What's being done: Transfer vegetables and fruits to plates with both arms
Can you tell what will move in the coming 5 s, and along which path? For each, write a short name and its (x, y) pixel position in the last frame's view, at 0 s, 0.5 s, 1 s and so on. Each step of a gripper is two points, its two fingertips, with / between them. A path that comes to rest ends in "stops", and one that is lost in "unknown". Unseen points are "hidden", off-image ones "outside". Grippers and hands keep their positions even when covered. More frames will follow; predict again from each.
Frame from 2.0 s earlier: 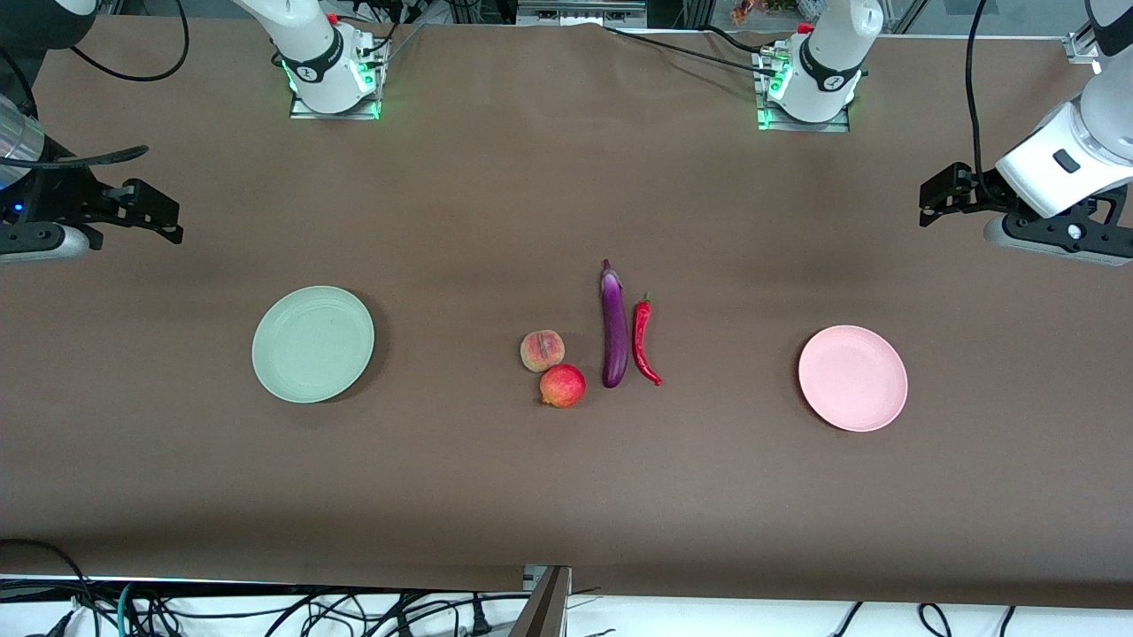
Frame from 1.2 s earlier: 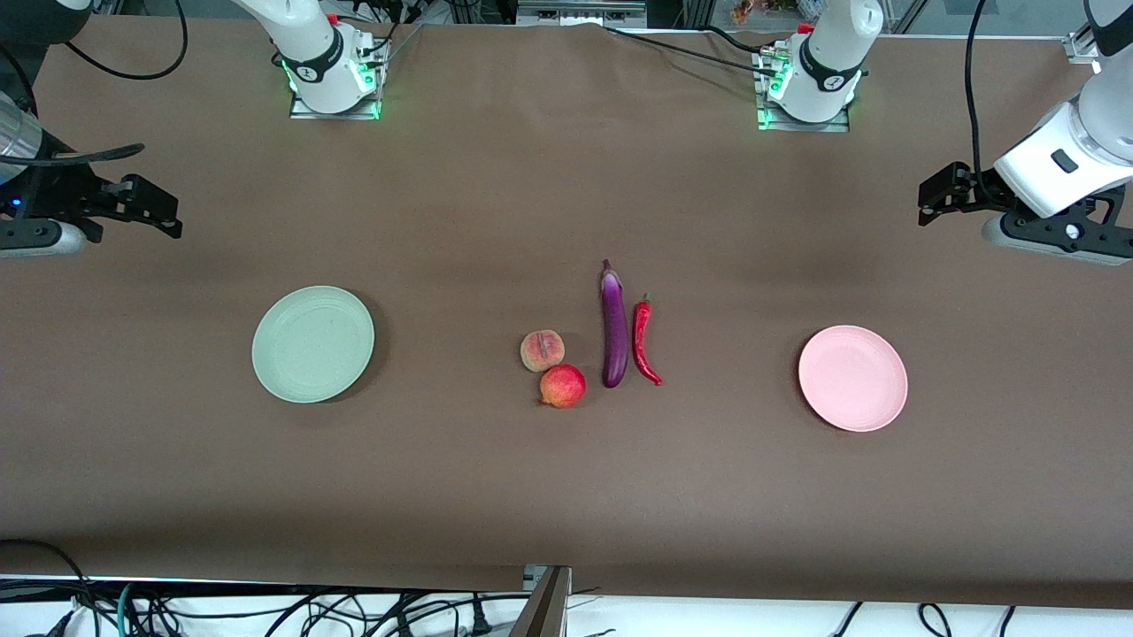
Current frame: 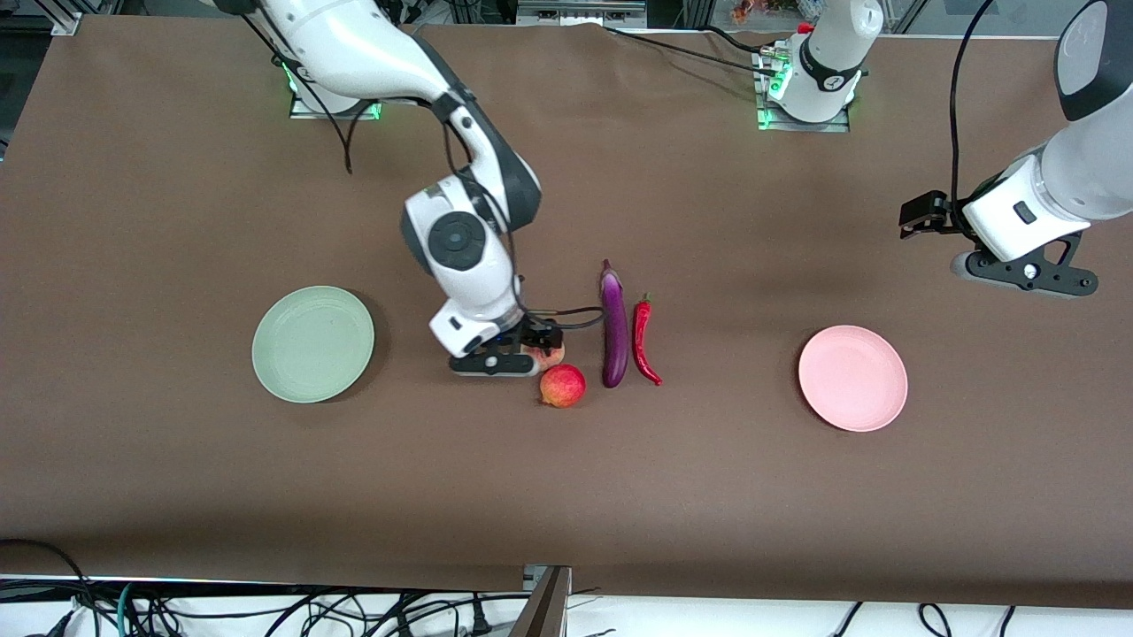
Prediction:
pinkish peach: (542, 350) hidden hidden (414, 373) (295, 377) hidden hidden hidden (294, 370) stops
red chili pepper: (644, 341) (644, 341) (644, 341) (644, 341) (644, 341) (644, 341) (644, 341) (647, 342) (657, 345) (752, 356) (845, 377)
robot's left gripper: (904, 232)/(972, 245) (904, 232)/(972, 245) (904, 227)/(971, 240) (881, 233)/(942, 246) (775, 301)/(822, 313) (678, 312)/(725, 320) (628, 315)/(672, 322) (630, 314)/(670, 322) (645, 321)/(657, 324) (736, 324)/(749, 325) (837, 351)/(850, 354)
robot's right gripper: (495, 352)/(545, 353) (515, 355)/(563, 354) (519, 359)/(559, 358) (397, 372)/(443, 369) (269, 381)/(313, 376) (273, 376)/(319, 373) (309, 367)/(359, 372) (383, 369)/(432, 380) (437, 387)/(484, 400) (493, 386)/(535, 405) (533, 371)/(564, 402)

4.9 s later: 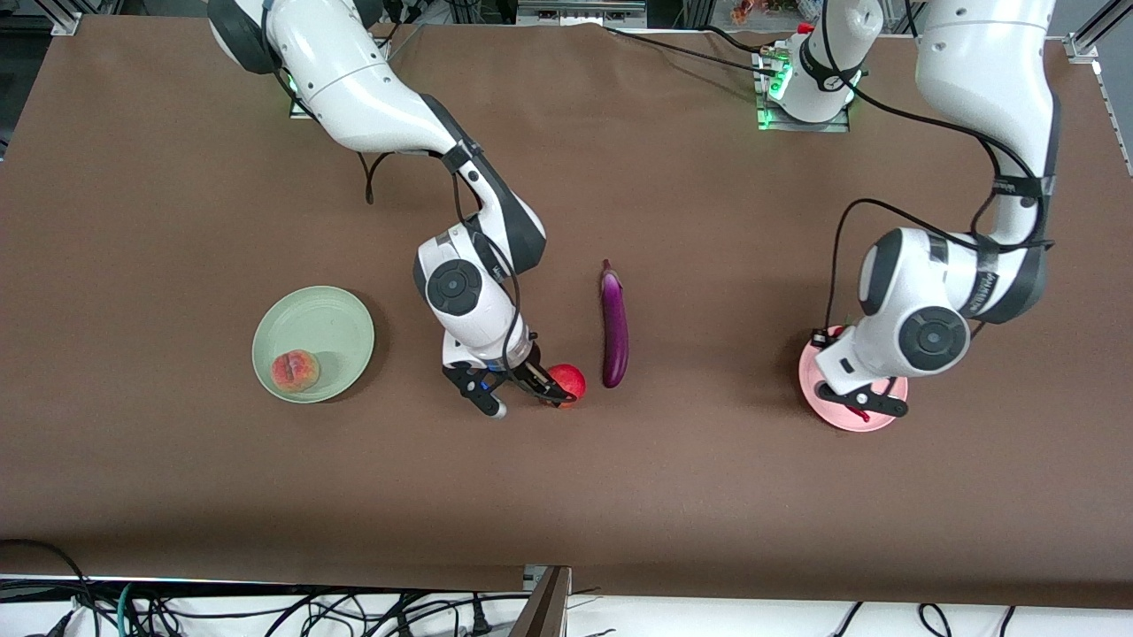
red pomegranate: (563, 386) (563, 386) (561, 382) (507, 384) (443, 369) (378, 354) (335, 344) stops
purple eggplant: (612, 326) (612, 326) (612, 326) (612, 326) (612, 326) (612, 326) (643, 328) (735, 336) (801, 346) (851, 356) hidden
robot's left gripper: (828, 346)/(841, 349) (826, 357)/(837, 361) (817, 358)/(852, 370) (769, 338)/(817, 355) (644, 312)/(691, 326) (586, 315)/(631, 322) (600, 325)/(618, 327) (700, 327)/(721, 329) (834, 347)/(855, 352) (867, 358)/(886, 366) (845, 355)/(893, 374)
robot's right gripper: (523, 371)/(556, 400) (540, 375)/(569, 407) (550, 370)/(576, 398) (492, 373)/(523, 397) (311, 367)/(352, 376) (307, 340)/(347, 350) (275, 342)/(326, 352) (184, 279)/(246, 286) (155, 231)/(220, 234) (156, 232)/(221, 234) (141, 226)/(207, 230)

